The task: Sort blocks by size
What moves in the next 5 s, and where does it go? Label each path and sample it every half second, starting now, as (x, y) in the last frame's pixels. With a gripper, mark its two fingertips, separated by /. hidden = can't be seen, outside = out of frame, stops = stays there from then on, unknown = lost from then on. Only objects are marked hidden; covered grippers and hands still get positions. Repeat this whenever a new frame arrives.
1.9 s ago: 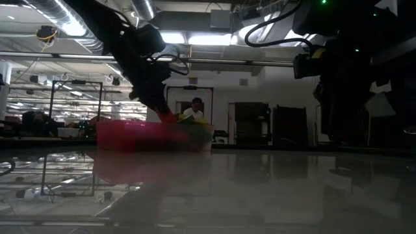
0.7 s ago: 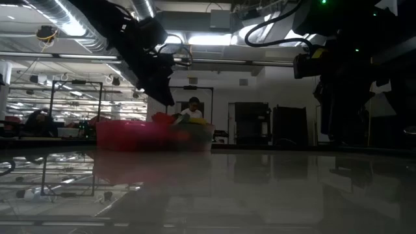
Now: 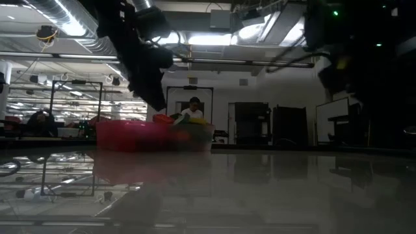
green block: hidden hidden hidden hidden (363, 155) (325, 154) (300, 153) stops
dark green block: hidden hidden hidden hidden hidden hidden hidden hidden hidden (377, 159) (341, 158)
robot's left gripper: (158, 110)/(162, 109) (176, 99)/(178, 96) stops
robot's right gripper: (391, 127)/(380, 126) outside/(406, 120) outside outside (413, 149)/(413, 148) (286, 131)/(286, 131) (371, 115)/(371, 115) outside outside outside (327, 150)/(327, 150)

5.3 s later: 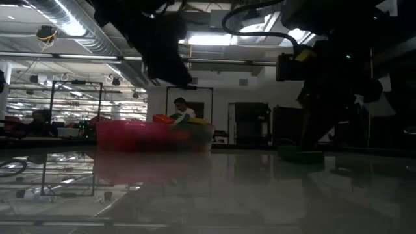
green block: (296, 153) (296, 153) (296, 153) (296, 153) (284, 153) (278, 154) (277, 154) (276, 148) (269, 122) (226, 99) (200, 112)
robot's left gripper: (186, 89)/(188, 84) (234, 91)/(237, 84) (267, 108)/(276, 102) (287, 125)/(298, 122) (279, 139)/(291, 138) (273, 152)/(284, 152) (270, 157)/(278, 158) (271, 144)/(278, 144) (266, 112)/(273, 110) (221, 93)/(227, 93) (197, 107)/(202, 107)
robot's right gripper: (303, 143)/(303, 143) (302, 117)/(302, 117) (319, 122)/(319, 122) (310, 135)/(310, 135) (308, 142)/(308, 142) (305, 141)/(305, 141) (301, 127)/(301, 127) (304, 116)/(304, 116) (310, 120)/(310, 120) (313, 122)/(313, 122) (314, 122)/(314, 122)

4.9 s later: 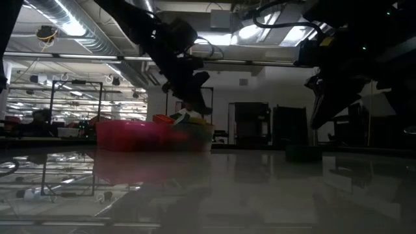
green block: (202, 111) (194, 115) (190, 114) (187, 113) (186, 113) (181, 117) (182, 116) (182, 116) (182, 116) hidden (182, 116)
dark green block: (304, 154) (304, 154) (304, 154) (304, 154) (304, 154) (304, 154) (304, 154) (304, 154) (304, 154) (304, 154) (306, 124)
robot's left gripper: (199, 105)/(204, 105) (189, 112)/(194, 113) (186, 112)/(191, 112) (182, 108)/(187, 108) (180, 109)/(185, 110) (180, 109)/(187, 110) (207, 95)/(215, 91) (276, 94)/(286, 87) (288, 138)/(301, 137) (285, 158)/(298, 159) (292, 144)/(295, 144)
robot's right gripper: (314, 122)/(314, 122) (312, 122)/(312, 122) (312, 122)/(312, 122) (312, 122)/(312, 122) (311, 121)/(311, 121) (311, 121)/(311, 121) (311, 121)/(311, 121) (317, 122)/(316, 122) (322, 69)/(322, 69) (331, 30)/(331, 30) (329, 29)/(329, 29)

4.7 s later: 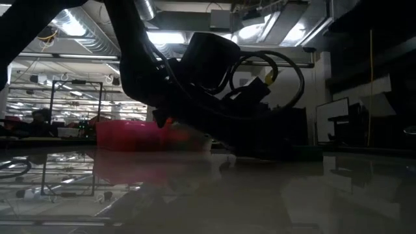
dark green block: (304, 154) (307, 105) (256, 105) (206, 105) (184, 112) (184, 112) (173, 116) stops
robot's left gripper: (287, 158)/(296, 159) (292, 112)/(294, 111) (224, 70)/(225, 70) (184, 93)/(185, 93) (166, 104)/(168, 104) (167, 107)/(169, 108) (167, 107)/(169, 108) (166, 87)/(168, 87) (136, 79)/(138, 77) (133, 66)/(131, 62) (122, 59)/(120, 55)
robot's right gripper: (332, 21)/(332, 21) (331, 33)/(330, 33) (341, 44)/(341, 44) (344, 49)/(344, 49) (344, 49)/(344, 49) (344, 49)/(344, 49) (344, 49)/(344, 49) (344, 49)/(344, 49) (338, 59)/(338, 59) (336, 69)/(336, 69) (335, 71)/(335, 71)

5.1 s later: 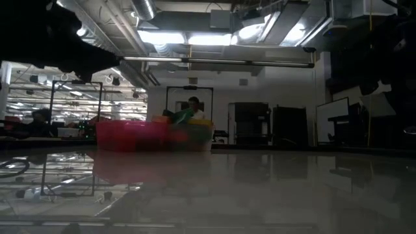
robot's left gripper: (119, 61)/(116, 57) (110, 61)/(107, 57) (111, 68)/(108, 66) stops
robot's right gripper: (335, 71)/(335, 71) (338, 71)/(338, 71) (338, 72)/(337, 72) (337, 71)/(337, 72) (347, 51)/(346, 51) (351, 49)/(350, 50) (345, 57)/(345, 57) stops

